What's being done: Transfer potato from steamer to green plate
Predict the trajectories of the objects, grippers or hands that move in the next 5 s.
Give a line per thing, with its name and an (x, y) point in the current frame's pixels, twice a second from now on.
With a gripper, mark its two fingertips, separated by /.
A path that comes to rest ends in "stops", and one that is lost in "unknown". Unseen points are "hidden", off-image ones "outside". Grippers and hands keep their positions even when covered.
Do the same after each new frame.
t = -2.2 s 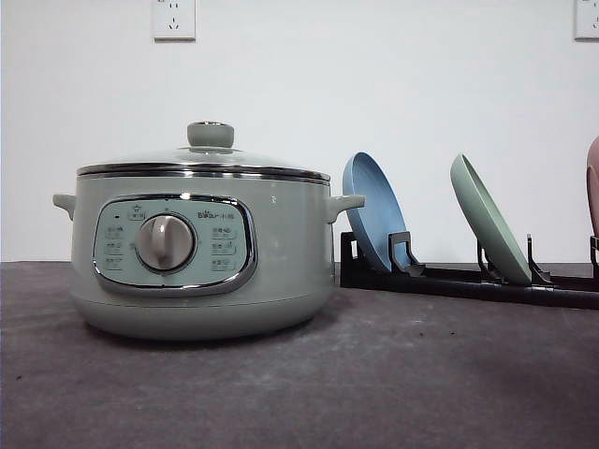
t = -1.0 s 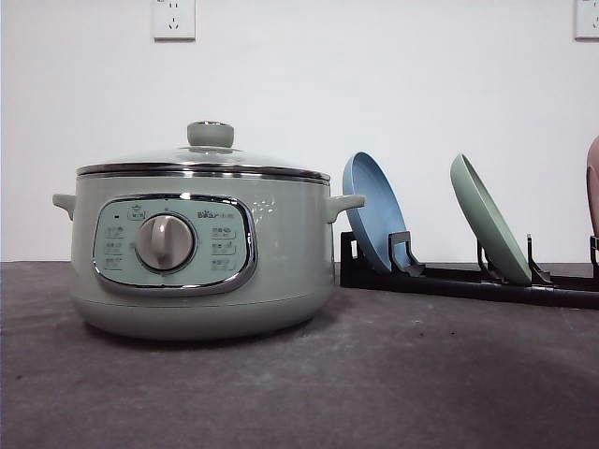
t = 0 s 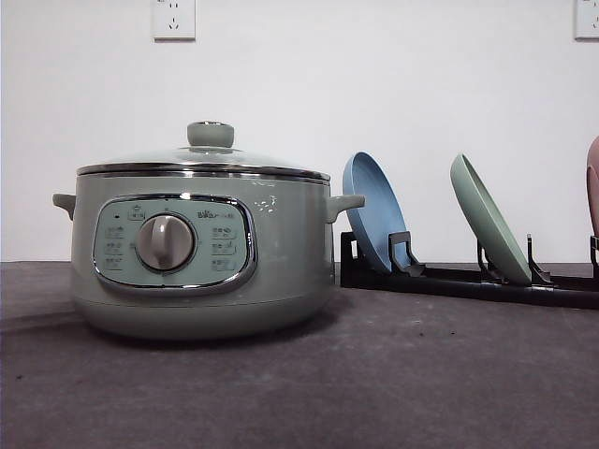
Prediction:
green plate: (490, 221) (490, 221) (490, 221) (490, 221) (490, 221) (490, 221) (490, 221) (490, 221) (490, 221) (490, 221) (491, 176)
right gripper: outside outside outside outside outside outside (427, 83)/(495, 123) (424, 130)/(484, 154) (435, 155)/(480, 170) (448, 164)/(467, 166) (450, 120)/(465, 117)

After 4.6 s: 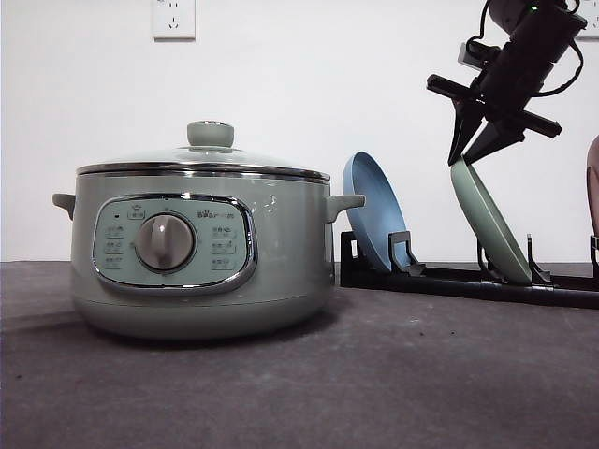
green plate: (490, 221) (492, 165) (491, 84) (504, 18) (537, 34) (524, 157) (511, 265) (500, 324) (501, 358) (507, 372) (507, 372)
right gripper: (450, 165)/(465, 163) (450, 109)/(465, 106) (450, 80)/(464, 76) outside outside (471, 106)/(489, 92) (441, 254)/(459, 239) (431, 335)/(449, 316) (432, 380)/(455, 353) (425, 349)/(462, 322) (416, 136)/(478, 153)

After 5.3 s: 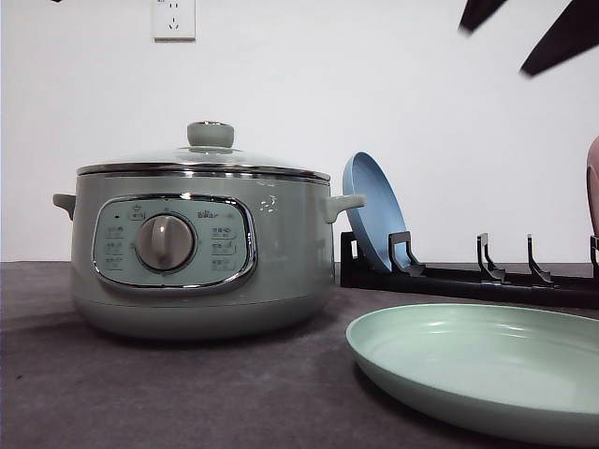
glass steamer lid: (204, 157) (204, 157) (204, 157) (204, 157) (204, 157) (204, 157) (204, 157) (204, 157) (203, 154) (202, 109) (192, 72)
left gripper: (57, 1)/(131, 0) (57, 1)/(131, 0) (55, 2)/(129, 0) (54, 15)/(130, 0) (101, 57)/(175, 18) (172, 127)/(247, 108) (180, 134)/(242, 124) (188, 141)/(238, 140) (189, 139)/(235, 141) (184, 85)/(233, 86) (171, 43)/(221, 45)

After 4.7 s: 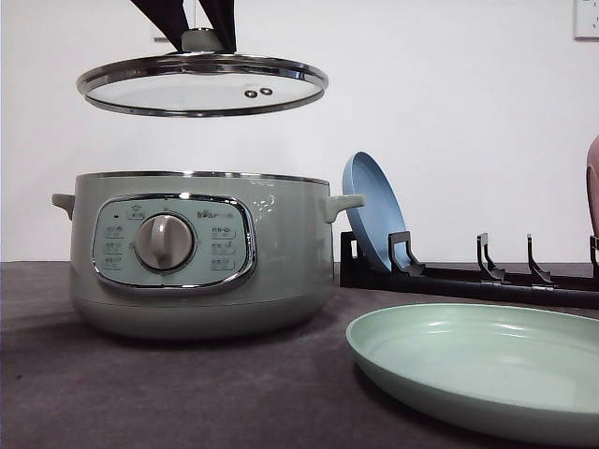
glass steamer lid: (203, 80) (182, 65) (97, 59) (14, 58) (7, 60) (6, 60) (5, 62) (4, 67) (4, 70) stops
left gripper: (183, 51)/(232, 52) (162, 36)/(212, 38) (78, 32)/(127, 36) (0, 33)/(41, 37) (0, 34)/(32, 37) (0, 34)/(31, 38) (0, 38)/(30, 41) (0, 42)/(29, 46) (0, 46)/(29, 49) stops
right gripper: outside outside outside outside (408, 0)/(462, 40) (257, 64)/(312, 104) (202, 132)/(257, 157) (182, 191)/(240, 205) (179, 214)/(231, 222) (184, 220)/(227, 224) (209, 147)/(250, 147)

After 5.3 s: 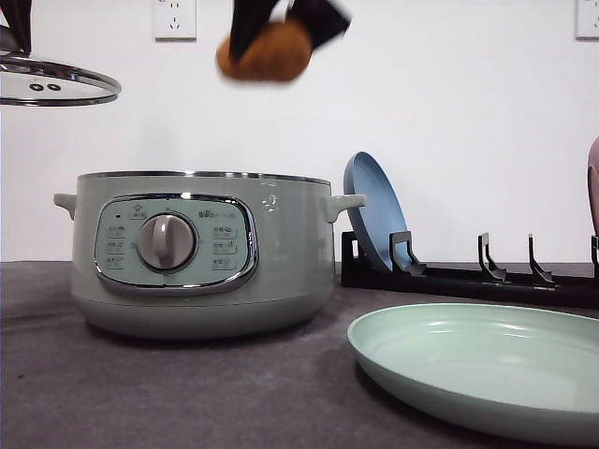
glass steamer lid: (3, 75) (3, 75) (5, 75) (5, 75) (7, 74) (7, 74) (8, 74) (13, 73) (38, 76) (112, 80) (175, 72)
orange-brown potato: (264, 53) hidden hidden (524, 246) (524, 318) (518, 337) stops
left gripper: (0, 50)/(28, 53) (0, 50)/(29, 53) (0, 50)/(30, 53) (0, 49)/(30, 53) (0, 49)/(32, 53) (0, 49)/(33, 53) (0, 48)/(34, 53) (0, 48)/(39, 52) (15, 49)/(68, 55) (91, 50)/(143, 55) (153, 38)/(209, 41)
right gripper: (233, 61)/(279, 58) outside outside (476, 261)/(542, 254) (477, 332)/(541, 321) (466, 340)/(547, 335) (439, 206)/(526, 227) outside outside outside outside

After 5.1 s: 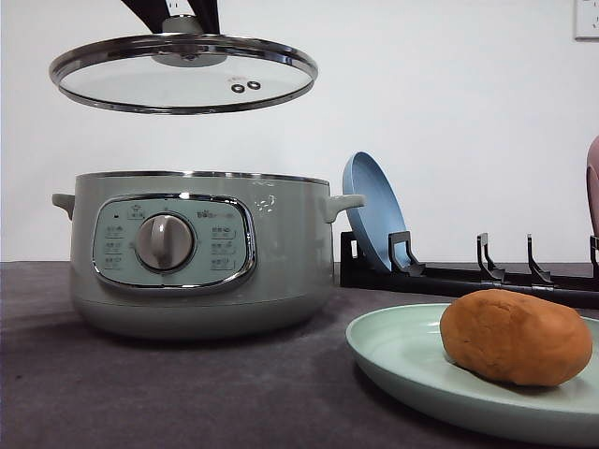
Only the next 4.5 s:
glass steamer lid: (183, 70) (190, 80) (195, 121) (203, 149) (205, 154) stops
left gripper: (161, 36)/(217, 39) (167, 45)/(224, 49) (176, 91)/(230, 97) (187, 127)/(237, 131) (190, 139)/(238, 142) (190, 139)/(238, 142) (190, 142)/(237, 145) (187, 146)/(249, 147) (168, 91)/(244, 77) outside

